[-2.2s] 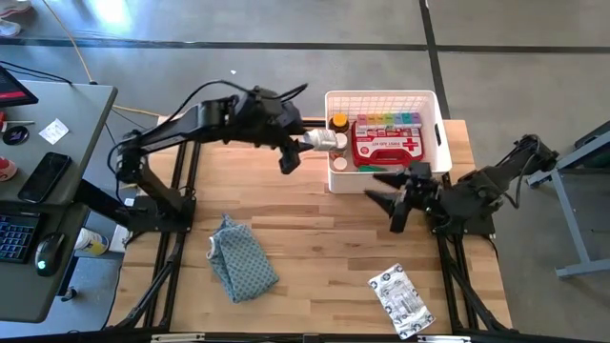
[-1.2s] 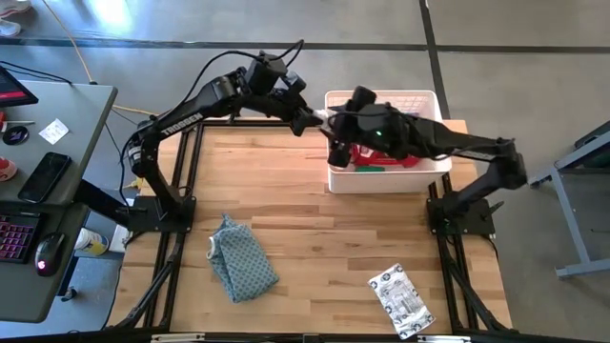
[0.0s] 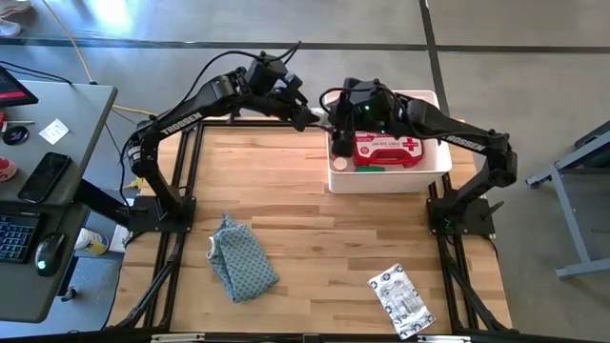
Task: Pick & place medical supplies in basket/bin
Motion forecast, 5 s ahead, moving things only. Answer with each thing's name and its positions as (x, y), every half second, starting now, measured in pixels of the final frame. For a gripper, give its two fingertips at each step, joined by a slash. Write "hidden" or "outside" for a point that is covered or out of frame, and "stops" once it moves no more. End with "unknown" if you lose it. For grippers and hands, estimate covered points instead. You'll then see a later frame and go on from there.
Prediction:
white pill bottle: (326, 117) (326, 120) (326, 119) (326, 118) (325, 116) (325, 115) (323, 106) (324, 88) (325, 75) (327, 63) (328, 56)
robot's left gripper: (310, 114)/(318, 119) (309, 116)/(318, 121) (310, 116)/(318, 120) (310, 116)/(318, 121) (310, 115)/(318, 120) (310, 114)/(318, 118) (305, 110)/(313, 112) (302, 80)/(303, 91) (309, 57)/(311, 74) (312, 57)/(311, 71) (316, 62)/(316, 75)
robot's right gripper: (321, 126)/(325, 107) (315, 130)/(317, 114) (318, 125)/(320, 112) (318, 123)/(321, 113) (323, 130)/(328, 111) (321, 124)/(326, 109) (322, 119)/(326, 110) (318, 95)/(321, 88) (321, 80)/(321, 74) (328, 64)/(327, 58) (328, 62)/(328, 57)

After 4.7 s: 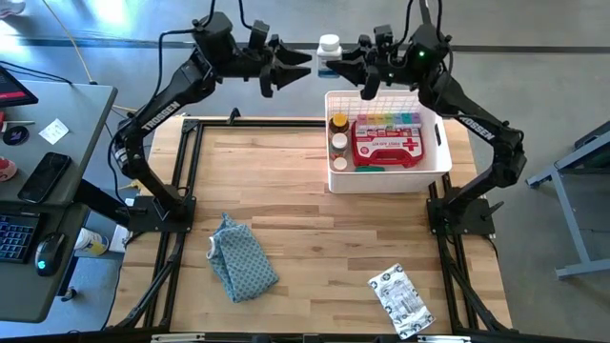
white pill bottle: (329, 56) (327, 57) (323, 63) (321, 65) (322, 74) (320, 95) (318, 101) (317, 104) (318, 108) (326, 115) (341, 126)
robot's left gripper: (312, 57)/(311, 70) (328, 76)/(329, 86) (329, 71)/(328, 81) (331, 82)/(330, 89) (330, 88)/(329, 94) (322, 109)/(323, 116) (320, 115)/(320, 121) (318, 118)/(318, 125) (318, 117)/(319, 124) (311, 111)/(315, 126) (293, 84)/(301, 97)
robot's right gripper: (328, 64)/(327, 58) (324, 66)/(324, 60) (321, 72)/(320, 66) (320, 73)/(319, 67) (318, 79)/(317, 71) (320, 82)/(318, 73) (320, 99)/(318, 92) (320, 99)/(318, 91) (321, 104)/(319, 97) (323, 115)/(322, 107) (340, 127)/(342, 119)

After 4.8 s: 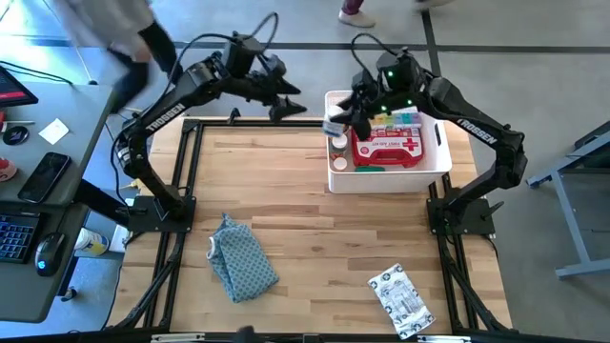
white pill bottle: (335, 120) (349, 134) (352, 143) (353, 152) (353, 161) (352, 167) (351, 171) stops
robot's left gripper: (299, 94)/(307, 111) (299, 77)/(305, 89) (299, 78)/(306, 86) (301, 82)/(308, 88) (307, 96)/(313, 103) (308, 114)/(313, 120) (309, 117)/(314, 123) (311, 125)/(317, 131) (315, 135)/(320, 141) (306, 132)/(309, 141) (296, 138)/(298, 148)
robot's right gripper: (329, 117)/(330, 109) (345, 130)/(349, 124) (350, 151)/(354, 144) (348, 156)/(352, 149) (352, 160)/(357, 154) (352, 163)/(358, 154) (352, 152)/(357, 142) (362, 149)/(368, 138) (372, 146)/(377, 133) (374, 198)/(374, 186) (358, 198)/(364, 186)

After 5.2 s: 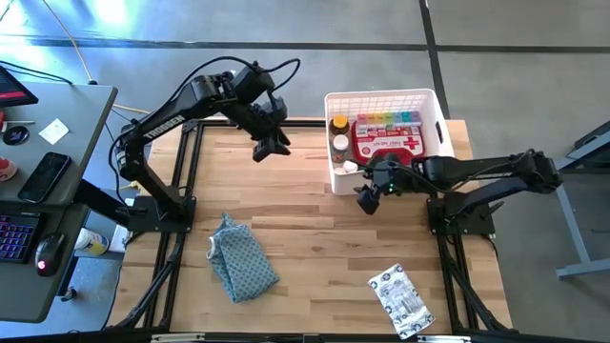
white printed foil packet: (401, 301) (401, 301) (401, 301) (401, 301) (401, 301) (401, 301) (401, 301) (400, 300) (400, 303) (403, 311) (364, 274)
robot's left gripper: (288, 144)/(289, 155) (289, 144)/(290, 154) (295, 151)/(295, 161) (315, 173)/(316, 183) (314, 216)/(313, 229) (313, 222)/(315, 236) (310, 226)/(310, 240) (305, 228)/(305, 242) (303, 229)/(303, 243) (290, 235)/(290, 249) (280, 229)/(280, 243)
robot's right gripper: (352, 190)/(361, 179) (349, 178)/(358, 168) (346, 179)/(355, 170) (375, 221)/(380, 215) (399, 271)/(403, 260) (405, 289)/(409, 279) (397, 277)/(402, 267) (391, 275)/(395, 267) (389, 277)/(392, 271) (387, 284)/(387, 284) (370, 266)/(370, 266)

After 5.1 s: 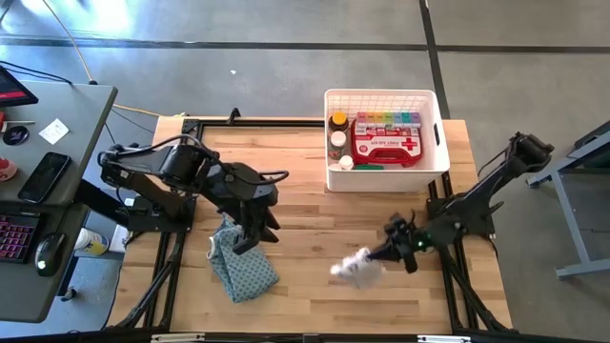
white printed foil packet: (358, 269) (349, 212) (382, 158) (396, 137) (394, 143) (388, 151) (383, 156) stops
robot's left gripper: (278, 228)/(278, 242) (281, 223)/(282, 238) (305, 165)/(306, 179) (298, 136)/(299, 149) (276, 114)/(278, 126) (267, 115)/(270, 127) (256, 116)/(262, 128) (256, 116)/(261, 128) (256, 117)/(261, 129) (262, 114)/(266, 127) (264, 108)/(268, 120)
robot's right gripper: (368, 260)/(368, 260) (359, 197)/(359, 197) (393, 126)/(393, 126) (396, 118)/(396, 118) (389, 121)/(389, 121) (384, 126)/(384, 126) (370, 139)/(370, 139) (373, 142)/(378, 133) (391, 147)/(397, 136) (385, 147)/(389, 134) (382, 156)/(385, 144)

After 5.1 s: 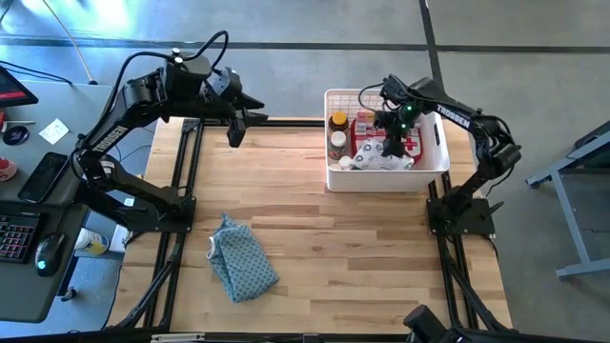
white printed foil packet: (382, 156) (382, 156) (382, 156) (383, 154) (388, 149) (392, 152) (395, 157) stops
robot's right gripper: (382, 156)/(385, 144) (381, 159)/(382, 150) (389, 169)/(392, 159) (392, 164)/(393, 158) (399, 149)/(400, 141) (403, 162)/(402, 155) (405, 160)/(405, 150) (404, 160)/(407, 147) (383, 147)/(390, 136) (388, 159)/(395, 148) (377, 134)/(384, 125)

